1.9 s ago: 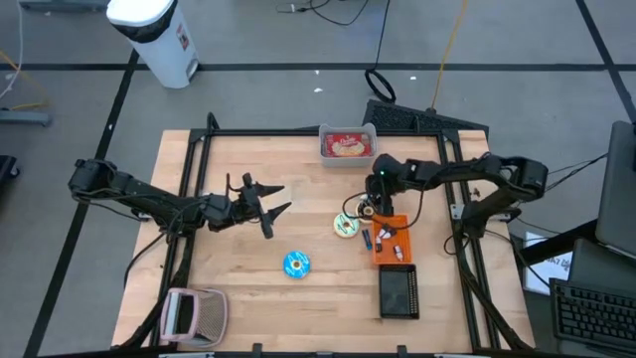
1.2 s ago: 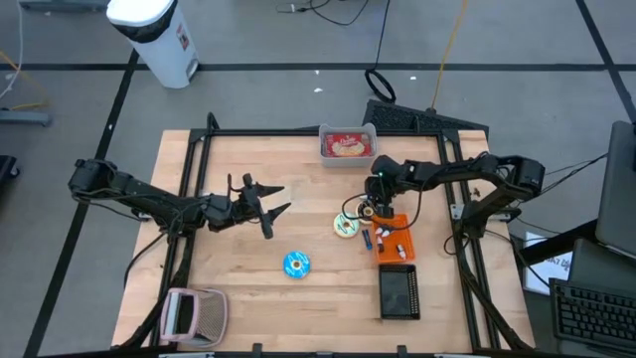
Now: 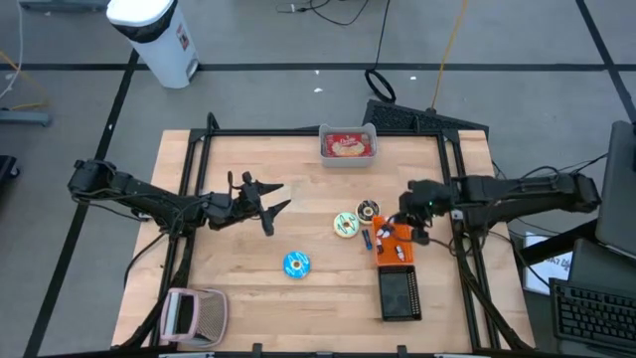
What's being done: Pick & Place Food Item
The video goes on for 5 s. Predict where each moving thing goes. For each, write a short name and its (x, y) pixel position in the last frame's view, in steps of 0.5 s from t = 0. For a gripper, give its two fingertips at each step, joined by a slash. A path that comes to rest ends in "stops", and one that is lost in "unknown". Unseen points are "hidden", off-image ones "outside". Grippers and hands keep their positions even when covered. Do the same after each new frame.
small white tube: (388, 224) (386, 233) (386, 238) (390, 240) stops
robot's left gripper: (285, 186)/(291, 200) (285, 186)/(291, 200) (284, 186)/(291, 201) (290, 191)/(295, 206) (346, 218)/(347, 235) (370, 235)/(371, 250) (369, 229)/(369, 235) (354, 236)/(354, 237) (351, 239)/(351, 240) (356, 233)/(361, 246) (357, 223)/(364, 239)
robot's right gripper: (394, 218)/(394, 216) (394, 240)/(394, 238) (392, 244)/(391, 240) (387, 245)/(386, 237) (370, 226)/(369, 218) (371, 219)/(370, 211) stops

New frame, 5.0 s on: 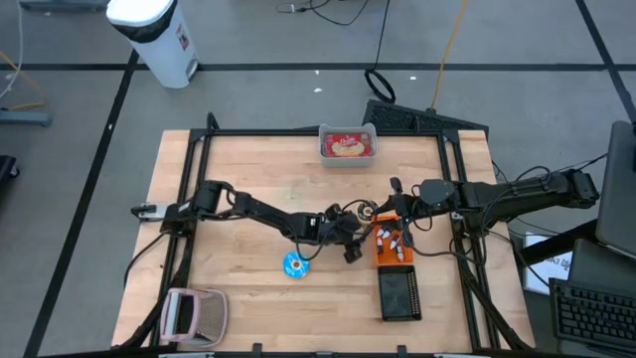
green frosted donut: hidden (322, 223) (322, 223) (322, 223) hidden (322, 223) (322, 223) (322, 223) (323, 222) (331, 217) (338, 212)
blue and black stick: (365, 235) (365, 234) (364, 232) (371, 231) (390, 236) stops
robot's left gripper: (357, 223)/(364, 239) (357, 227)/(365, 242) (358, 227)/(360, 233) (367, 229)/(368, 234) (383, 232)/(384, 239) (360, 214)/(364, 234) (312, 202)/(321, 215) (315, 211)/(324, 223) (319, 213)/(324, 221) (337, 204)/(337, 205) (343, 200)/(343, 201)
robot's right gripper: (371, 219)/(370, 213) (371, 216)/(370, 209) (371, 216)/(370, 210) (371, 216)/(370, 209) (369, 214)/(368, 207) (369, 214)/(369, 208) (370, 215)/(369, 208) (370, 216)/(369, 209) (368, 216)/(368, 209) (362, 211)/(363, 201) (350, 209)/(352, 194)

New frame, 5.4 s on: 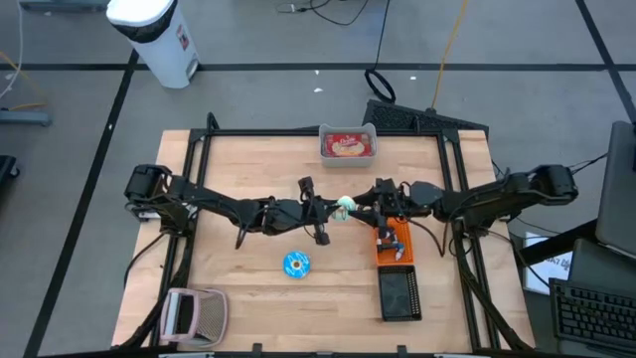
green frosted donut: (344, 208) (347, 214) (350, 220) (384, 262) (399, 280) (399, 281) (398, 280) (397, 277) (396, 274) stops
robot's left gripper: (342, 202)/(342, 203) (342, 201)/(342, 204) (335, 199)/(341, 219) (329, 212)/(336, 234) (331, 220)/(339, 239) stops
robot's right gripper: (348, 209)/(349, 198) (345, 207)/(345, 201) (350, 214)/(350, 213) (388, 256)/(388, 256) (401, 281)/(401, 281) (401, 284)/(400, 282) (400, 284)/(397, 277) (399, 284)/(396, 274) (397, 274)/(395, 264) (400, 277)/(397, 268) (396, 270)/(394, 261)

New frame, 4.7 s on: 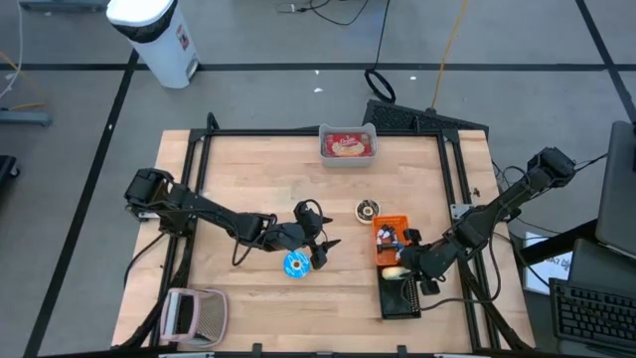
robot's left gripper: (333, 220)/(341, 240) (333, 220)/(341, 240) (333, 227)/(340, 247) (336, 209)/(345, 225) (348, 198)/(357, 210) (352, 194)/(359, 208) (351, 202)/(357, 218) stops
robot's right gripper: (399, 276)/(397, 267) (393, 267)/(391, 258) (389, 261)/(387, 252) (386, 221)/(389, 211) (383, 205)/(386, 196) (373, 197)/(376, 190) (363, 202)/(364, 195) (367, 200)/(369, 193) (367, 202)/(368, 195) (367, 202)/(368, 196) (359, 188)/(359, 187)

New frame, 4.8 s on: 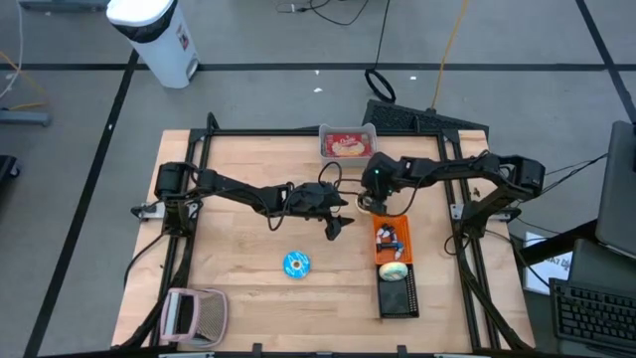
chocolate frosted donut: (367, 202) (361, 194) (365, 197) (367, 201) (365, 204) (363, 202) (363, 209) (363, 219) (363, 220) (364, 219) (369, 227)
robot's left gripper: (348, 204)/(354, 220) (348, 202)/(354, 218) (351, 198)/(358, 213) (356, 195)/(362, 209) (357, 193)/(363, 206) (360, 200)/(361, 203) (361, 208)/(361, 210) (361, 217)/(361, 219) (360, 219)/(360, 221) (360, 214)/(361, 217) (348, 201)/(350, 220)
robot's right gripper: (364, 192)/(364, 191) (358, 184)/(358, 184) (369, 184)/(369, 183) (369, 195)/(369, 195) (365, 199)/(365, 199) (364, 198)/(365, 196) (375, 203)/(378, 192) (362, 228)/(364, 210) (365, 220)/(366, 211) (367, 217)/(367, 214) (371, 220)/(371, 220)

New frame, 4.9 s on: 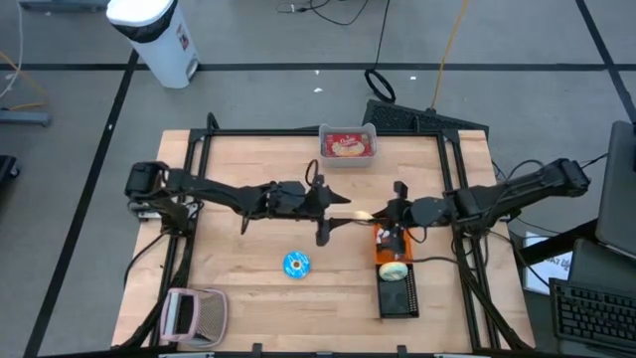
chocolate frosted donut: (365, 218) (386, 263) (398, 289) (397, 286) (395, 282) (396, 280) stops
robot's left gripper: (351, 202)/(353, 219) (345, 212)/(348, 234) (343, 225)/(346, 246) (342, 225)/(346, 247) (342, 225)/(345, 247) (342, 225)/(345, 247) (342, 225)/(345, 247) (342, 225)/(345, 247) (342, 225)/(345, 247) (311, 235)/(319, 253) (285, 251)/(296, 266)
robot's right gripper: (369, 217)/(369, 216) (399, 276)/(399, 276) (402, 289)/(402, 289) (400, 288)/(400, 288) (400, 284)/(400, 280) (401, 286)/(399, 279) (400, 283)/(399, 279) (398, 283)/(395, 270) (395, 280)/(393, 267) (391, 286)/(385, 271) (379, 268)/(375, 253)

